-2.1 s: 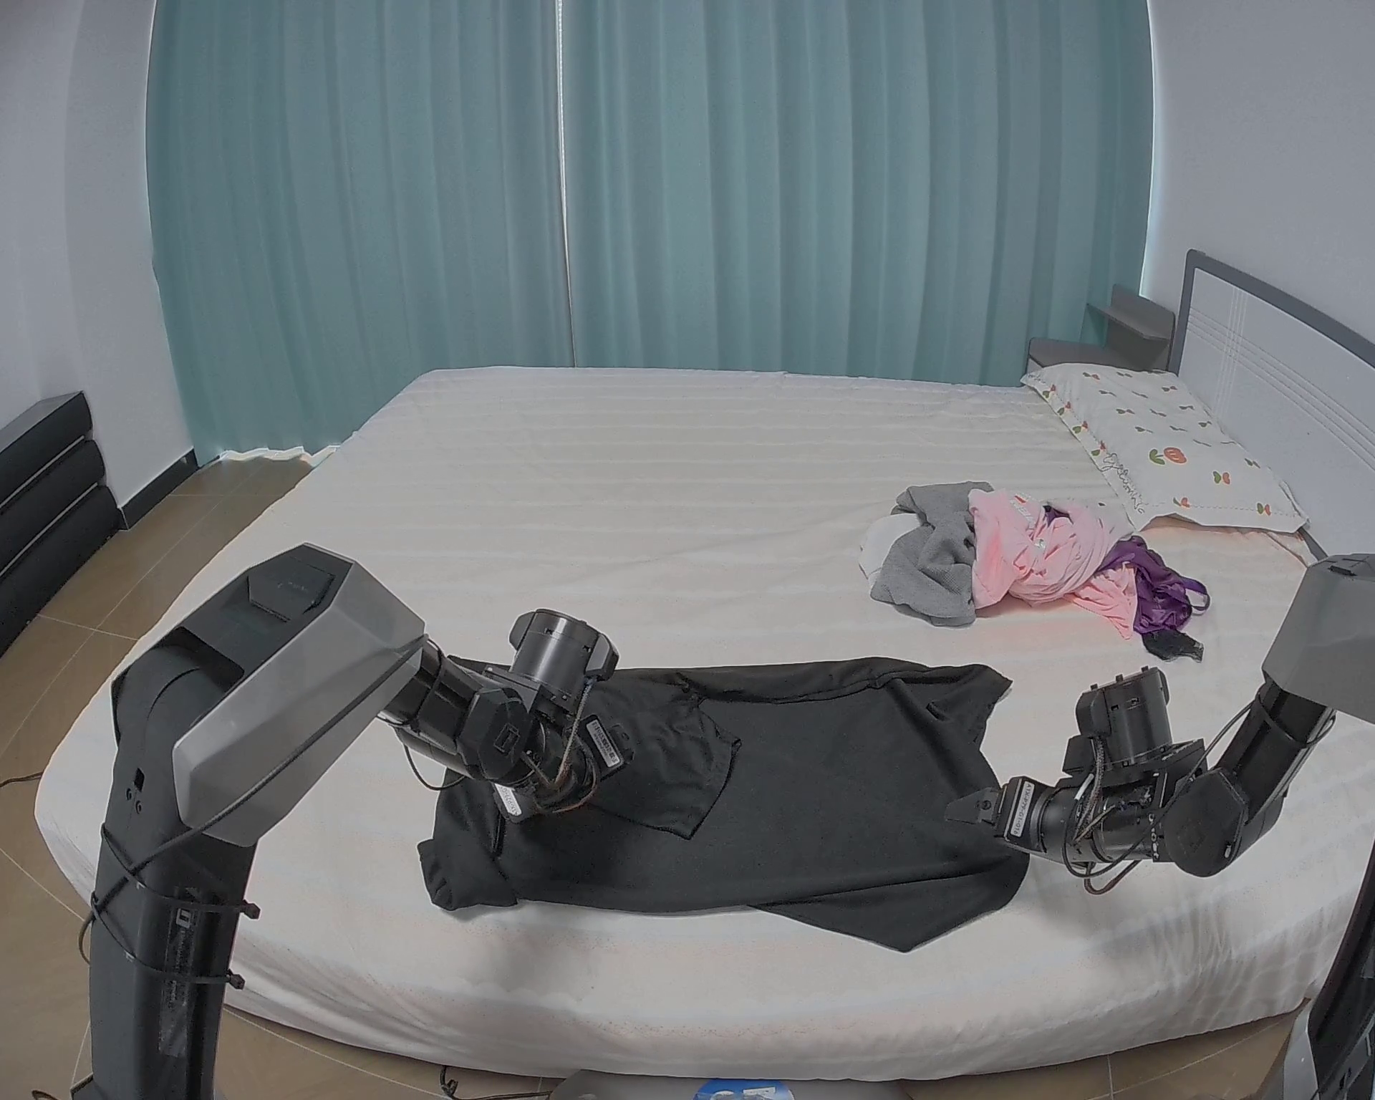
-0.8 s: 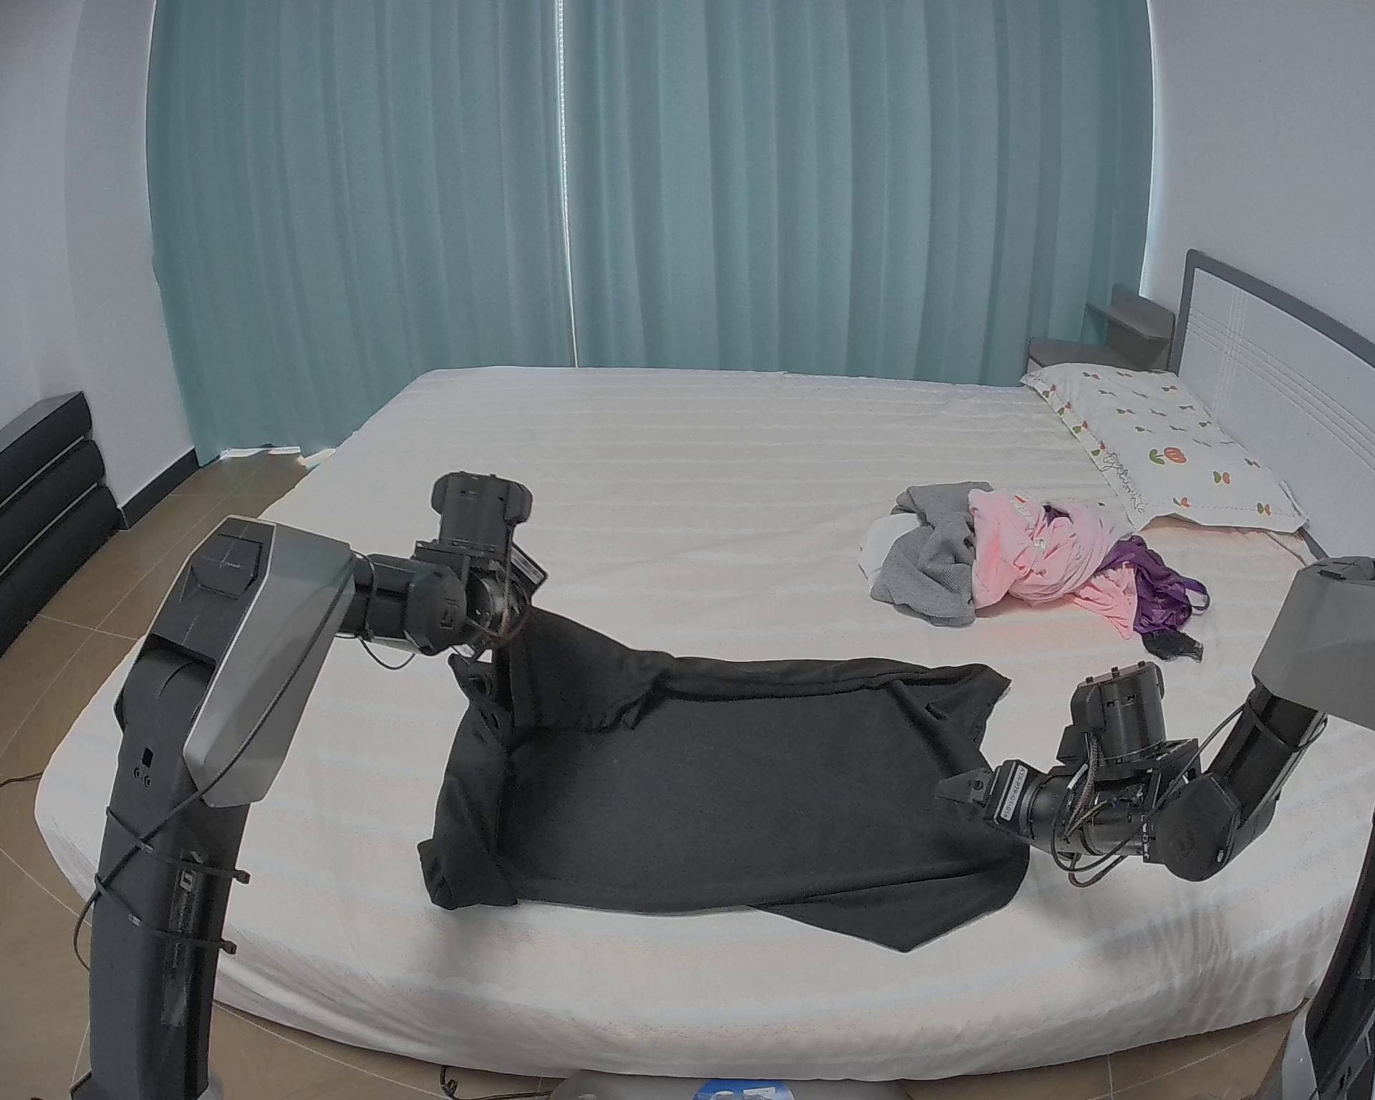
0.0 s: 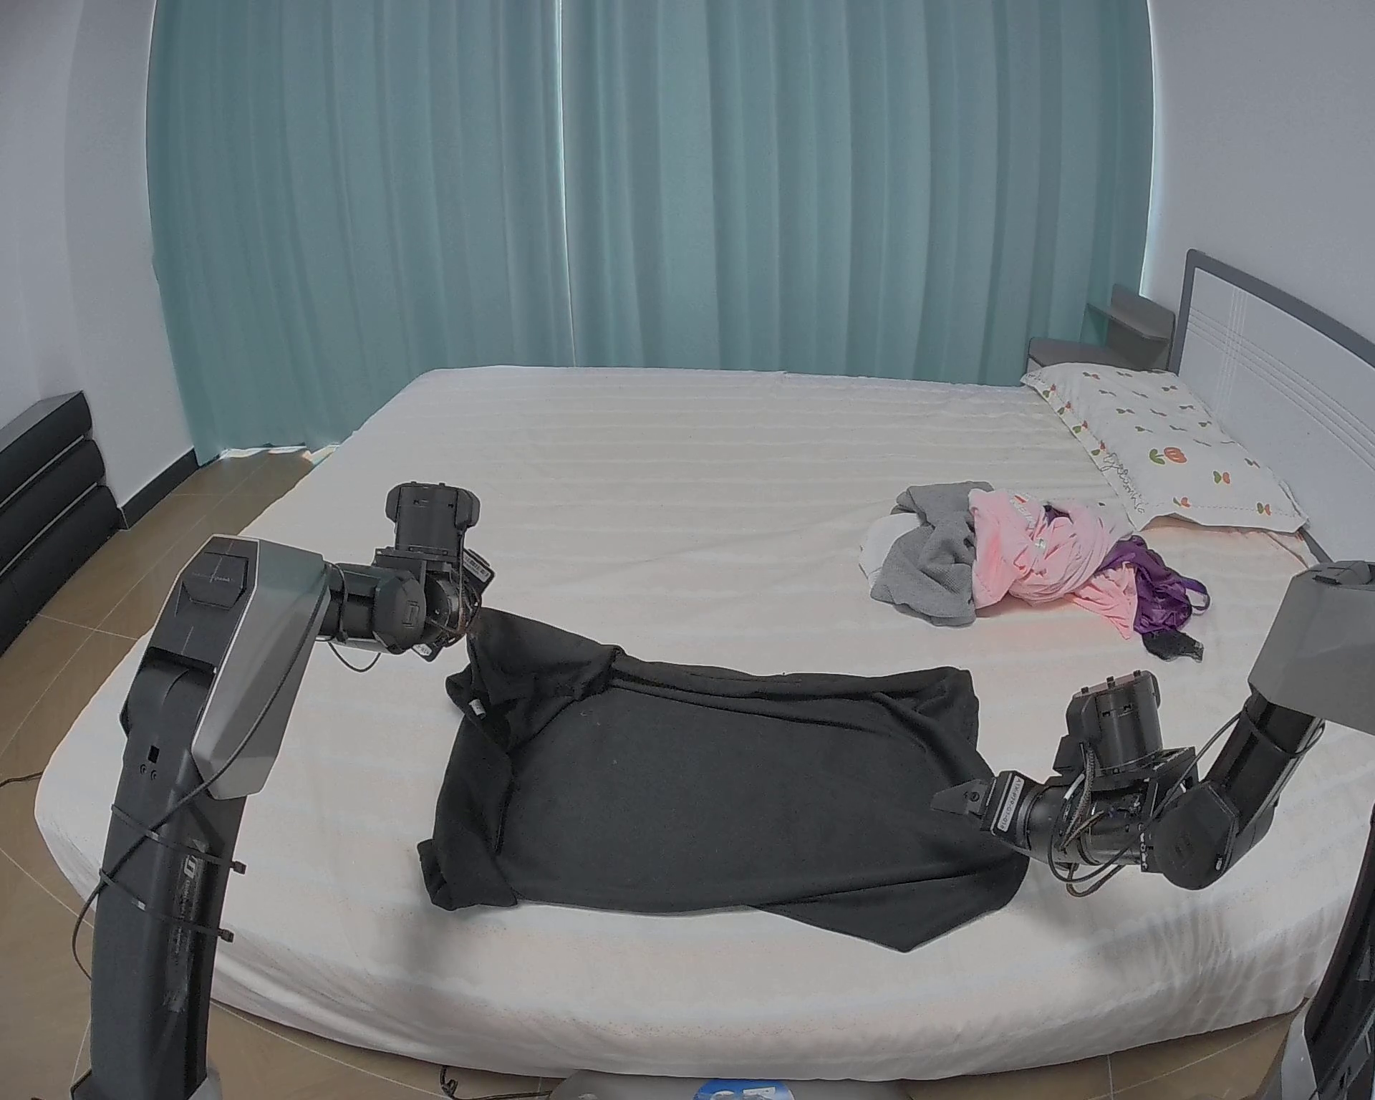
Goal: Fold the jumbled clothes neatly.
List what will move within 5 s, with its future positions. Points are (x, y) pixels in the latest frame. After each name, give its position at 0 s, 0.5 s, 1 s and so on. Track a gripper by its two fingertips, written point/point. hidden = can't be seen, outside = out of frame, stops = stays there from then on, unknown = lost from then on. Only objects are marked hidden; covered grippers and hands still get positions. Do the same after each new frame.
black T-shirt: (715, 786) (715, 786) (715, 786) (715, 786) (712, 785) (706, 783) (694, 775) (686, 773) stops
robot's left gripper: (433, 625)/(474, 570) (418, 675)/(473, 604) (441, 826)/(521, 763) (428, 865)/(524, 825) (453, 872)/(459, 870) (390, 857)/(395, 854) (368, 838)/(373, 835) (348, 835)/(352, 831) (368, 863)/(372, 860) (372, 869)/(376, 866) (373, 876)/(377, 873)
robot's right gripper: (938, 803)/(1012, 838) (949, 813)/(1023, 848) (960, 826)/(1033, 859) (962, 843)/(1036, 875) (960, 849)/(1035, 880) (936, 866)/(1011, 900) (990, 850)/(994, 852) (985, 771)/(989, 774) (938, 761)/(978, 789) (932, 784)/(1000, 829) (906, 807)/(961, 844)

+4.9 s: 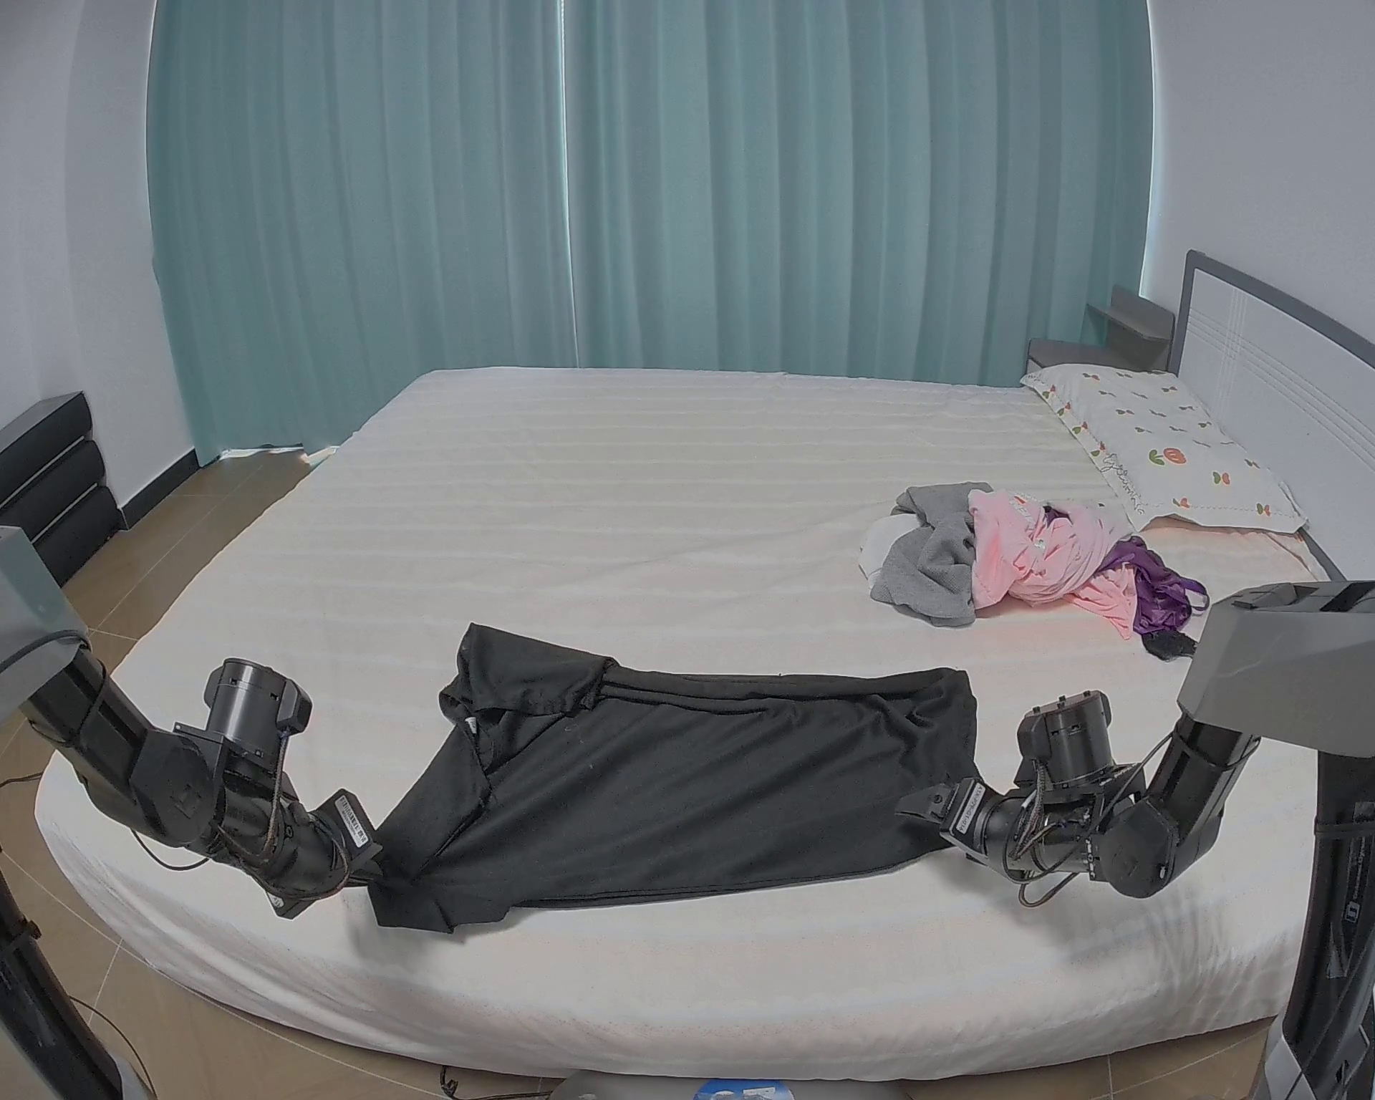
black T-shirt: (679, 778) (679, 779) (689, 791) (706, 811) (723, 830) (728, 832) stops
robot's left gripper: (373, 875)/(377, 872) (373, 876)/(377, 873) (386, 892)/(391, 889) (413, 931)/(418, 929) (418, 947)/(424, 945) (383, 955)/(434, 935) (366, 929)/(459, 884) (404, 878)/(494, 829) (447, 842)/(535, 786) (513, 815)/(601, 752) (524, 844)/(612, 788)
robot's right gripper: (904, 807)/(971, 851) (943, 838)/(946, 841) (997, 849)/(1001, 851) (1053, 912)/(1057, 913) (1008, 922)/(1076, 938) (970, 883)/(1045, 905) (1010, 902)/(1022, 905) (1055, 889)/(1059, 891) (1031, 865)/(1098, 892) (1040, 829)/(1106, 861) (1015, 840)/(1081, 873)

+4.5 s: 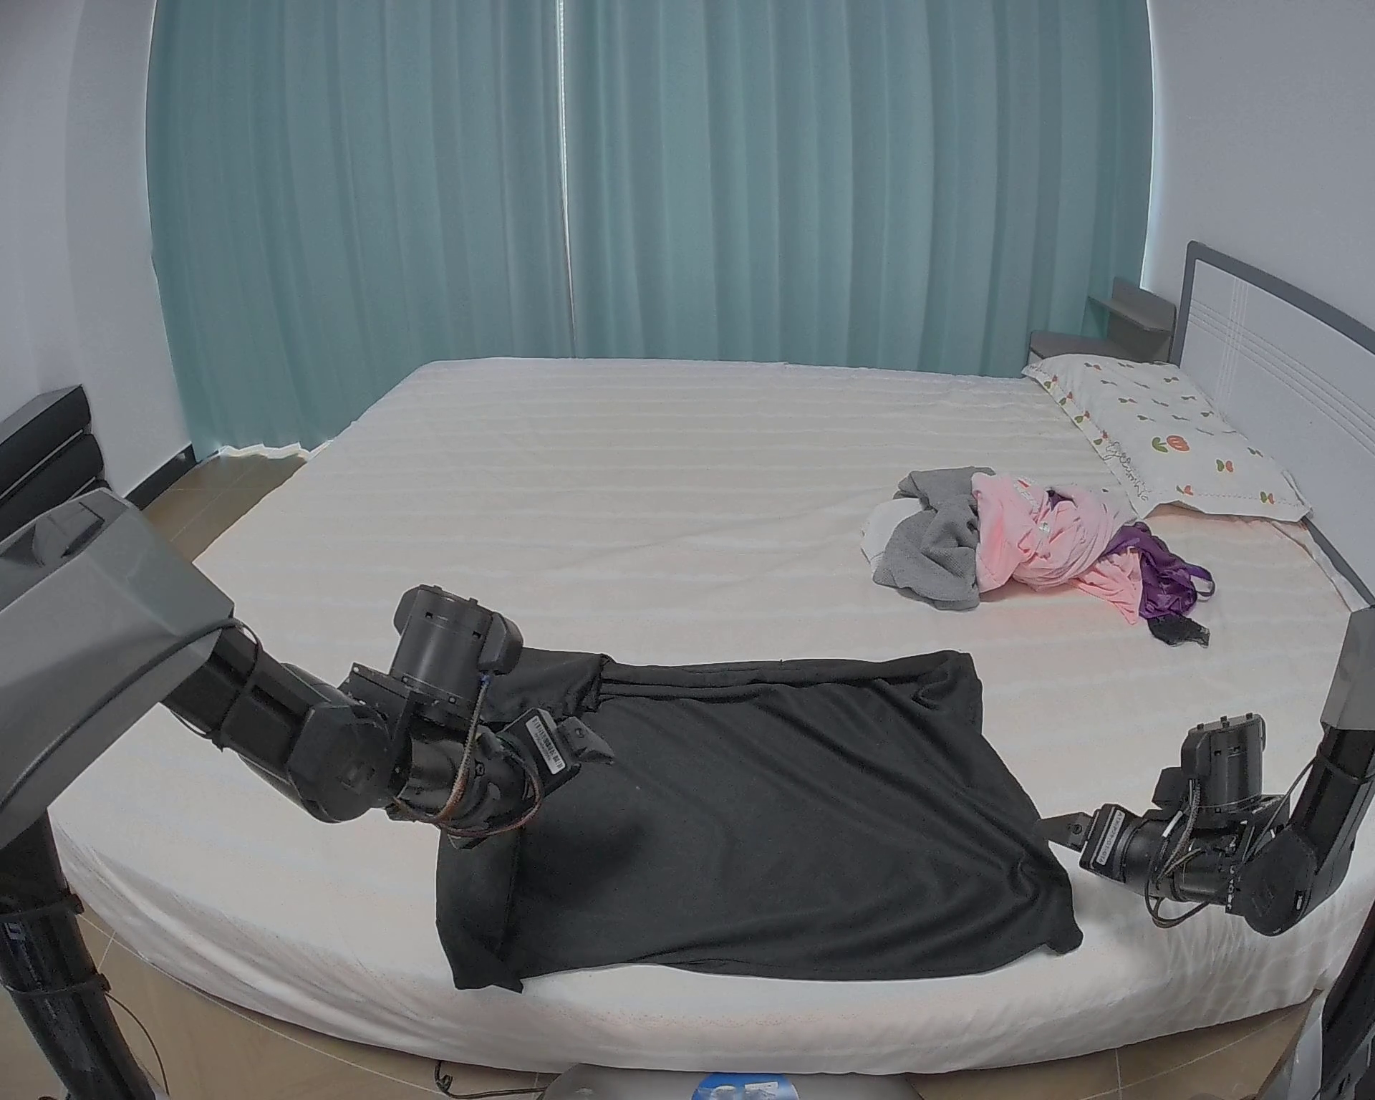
robot's left gripper: (513, 815)/(601, 752) (524, 844)/(612, 788) (433, 845)/(519, 789) (321, 847)/(403, 796) (362, 837)/(453, 788) (421, 878)/(510, 852) (412, 893)/(419, 891) (361, 869)/(368, 868) (326, 866)/(332, 864) (318, 872)/(366, 852) (347, 772)/(428, 717)
robot's right gripper: (1040, 829)/(1106, 861) (1015, 840)/(1081, 873) (972, 841)/(1043, 870) (946, 862)/(1019, 887) (946, 868)/(1018, 896) (949, 868)/(1021, 897) (947, 871)/(1019, 899) (945, 879)/(1018, 906) (947, 884)/(1019, 911) (947, 884)/(1020, 911) (952, 865)/(1023, 894)

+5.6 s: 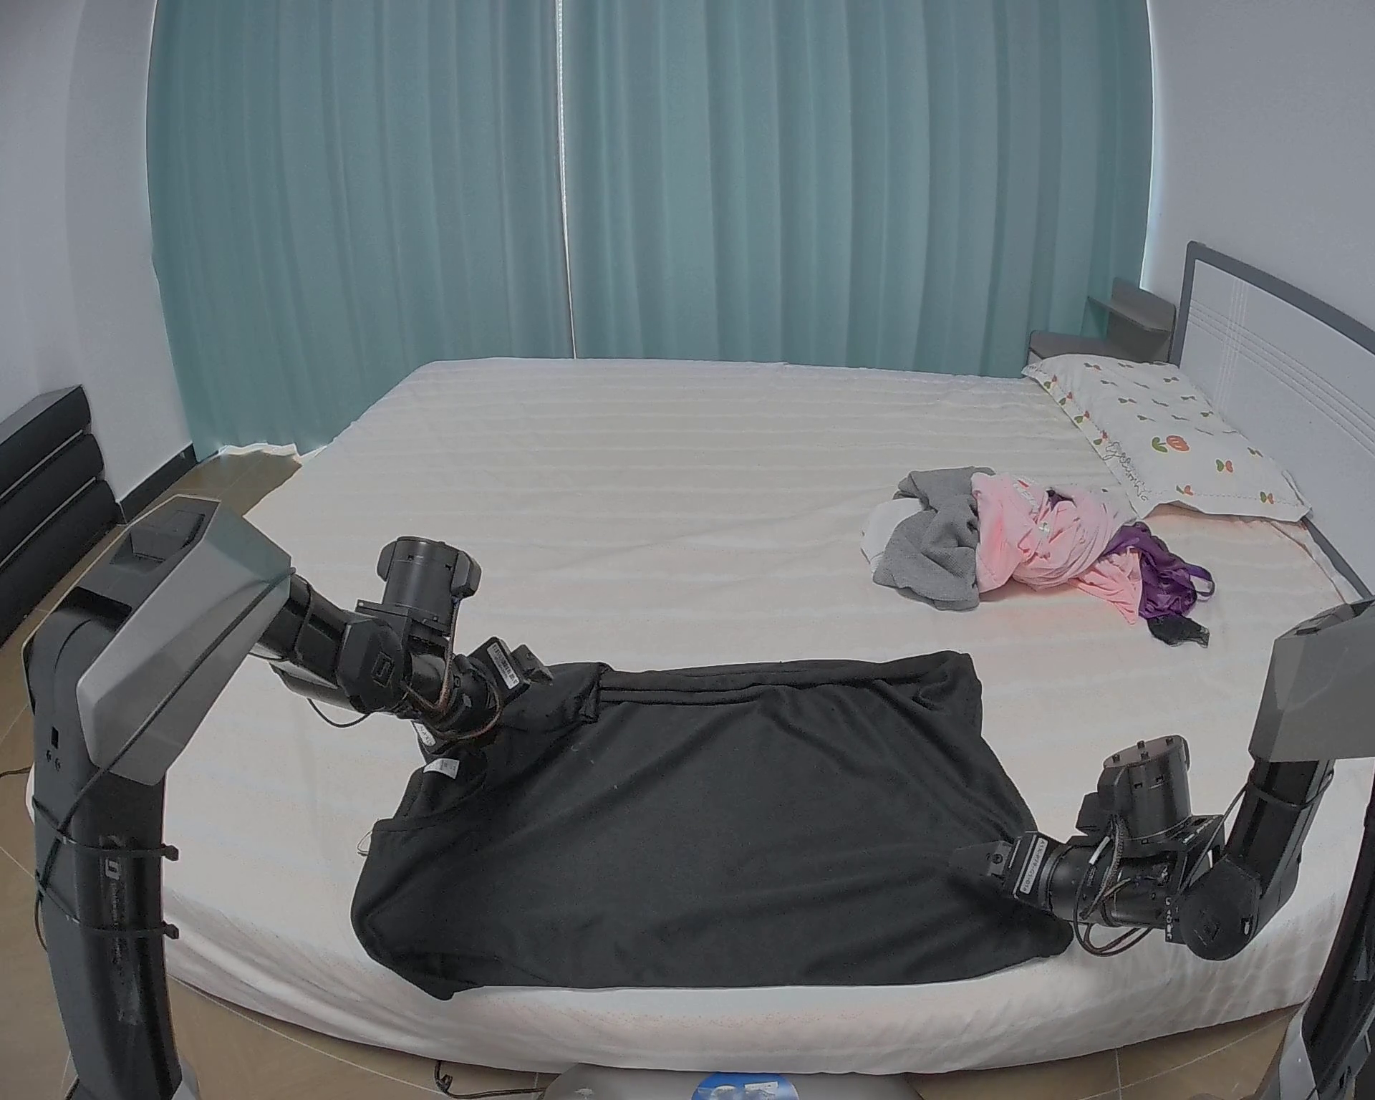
black T-shirt: (711, 834) (711, 832) (704, 816) (697, 810) (698, 813) (698, 816) (698, 816) (700, 811) (708, 789) stops
robot's left gripper: (468, 732)/(542, 677) (489, 670)/(493, 667) (471, 572)/(474, 568) (453, 545)/(455, 541) (458, 569)/(461, 565) (461, 579)/(463, 575) (464, 596)/(467, 592) (464, 601)/(468, 598) (455, 573)/(458, 569) (449, 556)/(452, 552) (442, 613)/(483, 554)
robot's right gripper: (957, 859)/(1028, 889) (949, 868)/(1022, 896) (948, 870)/(1021, 897) (948, 860)/(1019, 892) (951, 732)/(1015, 777) (947, 656)/(1011, 706) (923, 649)/(982, 696) (939, 662)/(947, 669) (982, 593)/(984, 597) (989, 587)/(992, 591) (959, 599)/(1001, 644)

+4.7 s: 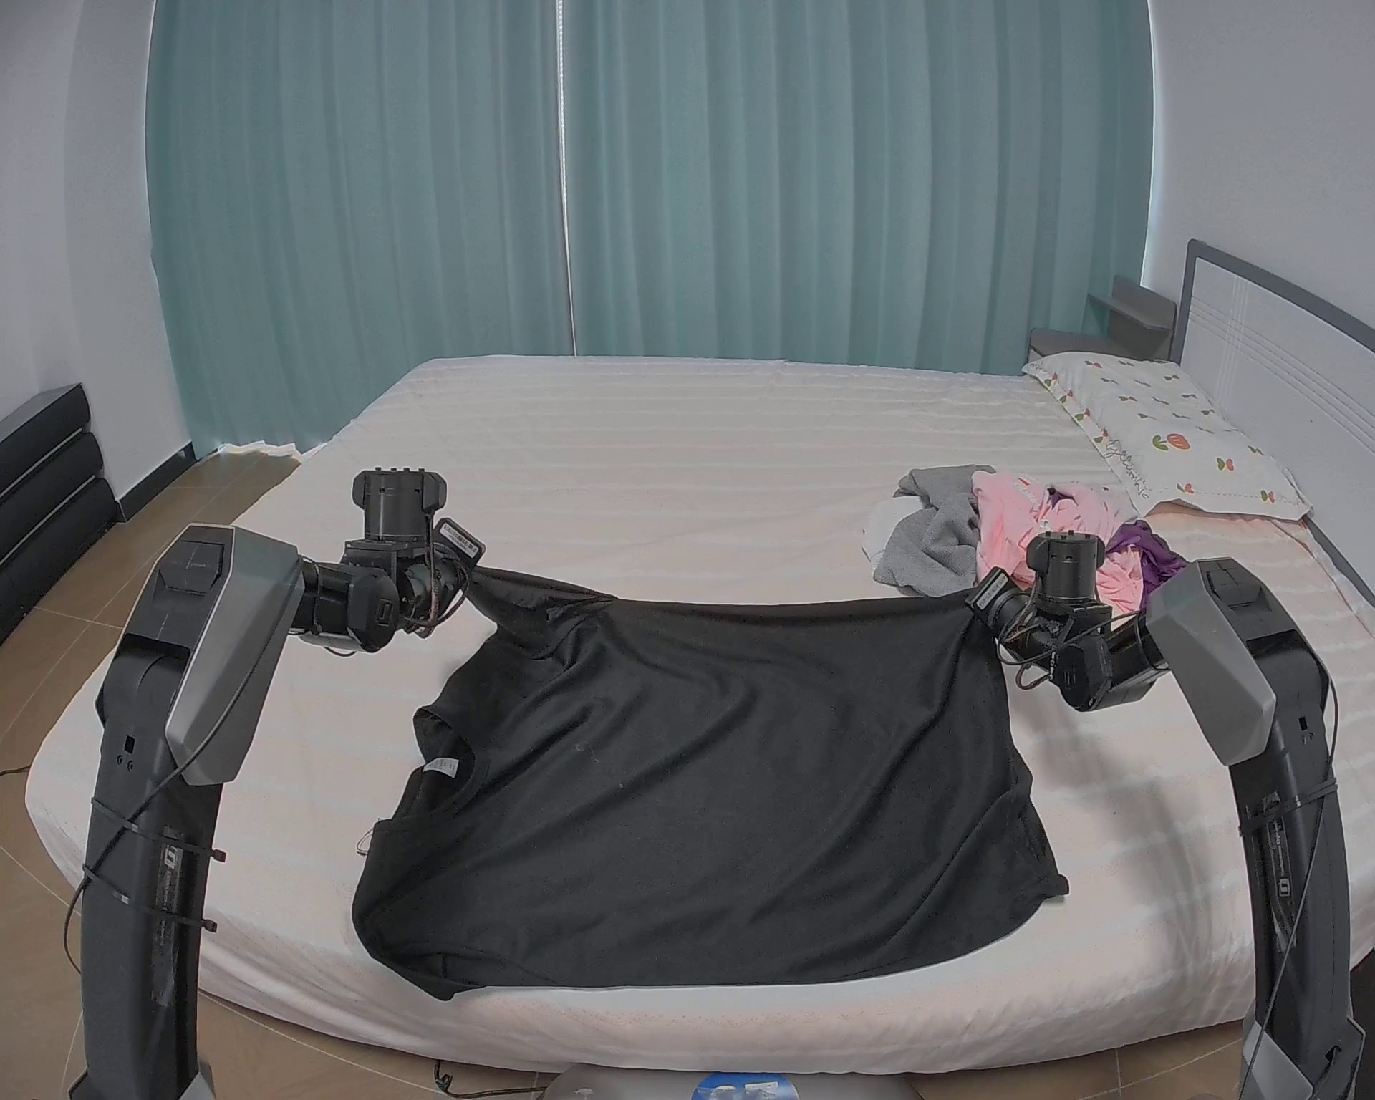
robot's left gripper: (455, 570)/(458, 566) (436, 630)/(484, 561) (422, 694)/(480, 625) (405, 704)/(460, 640) (434, 701)/(484, 655) (424, 640)/(427, 637) (410, 611)/(413, 608) (406, 592)/(409, 589) (409, 603)/(412, 599) (413, 607)/(416, 603) (384, 657)/(436, 597)
robot's right gripper: (981, 602)/(984, 606) (961, 607)/(1010, 659) (968, 663)/(1025, 717) (948, 687)/(1007, 745) (943, 692)/(1001, 749) (946, 688)/(1004, 745) (958, 680)/(1013, 737) (965, 671)/(1019, 725) (976, 687)/(979, 690) (995, 675)/(998, 679) (980, 651)/(1028, 705)

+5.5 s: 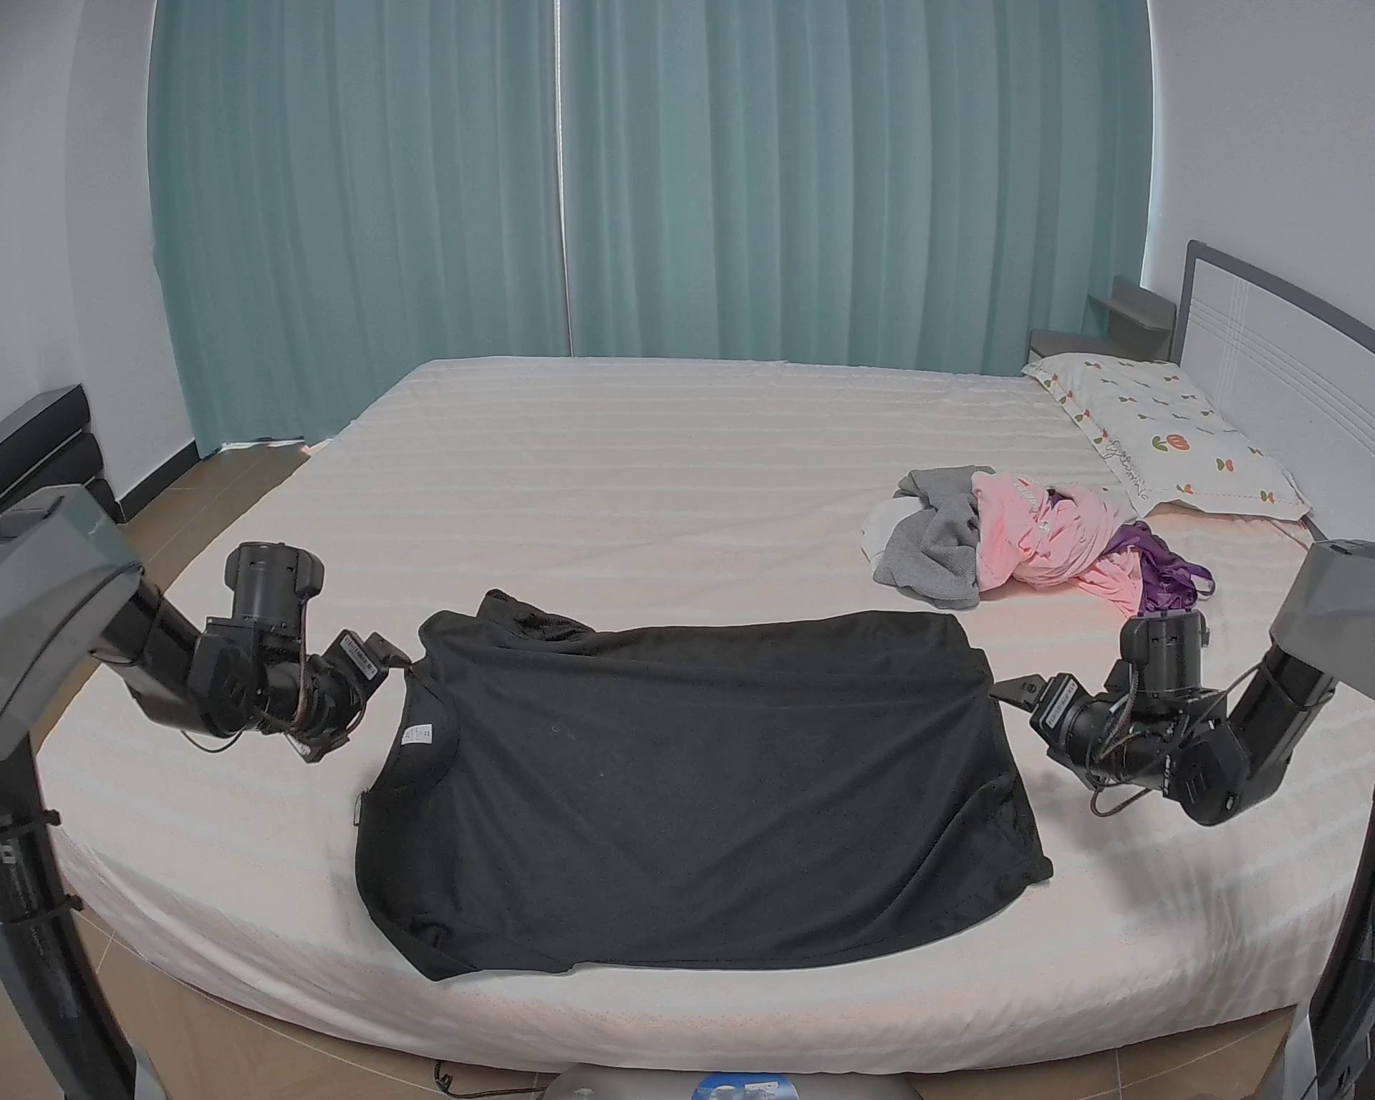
black T-shirt: (690, 784) (692, 771) (694, 759) (694, 756) (695, 754) (699, 749) stops
robot's left gripper: (347, 734)/(406, 664) (347, 835)/(412, 755) (369, 875)/(436, 804) (390, 895)/(462, 833) (424, 854)/(428, 850) (429, 780)/(433, 776) (439, 747)/(443, 743) (417, 760)/(466, 681) (426, 839)/(484, 759) (463, 842)/(527, 768) (475, 820)/(479, 816)
robot's right gripper: (996, 695)/(1051, 752) (1001, 772)/(1061, 824) (998, 786)/(1057, 837) (995, 788)/(1054, 841) (994, 788)/(1053, 842) (991, 795)/(1049, 848) stops

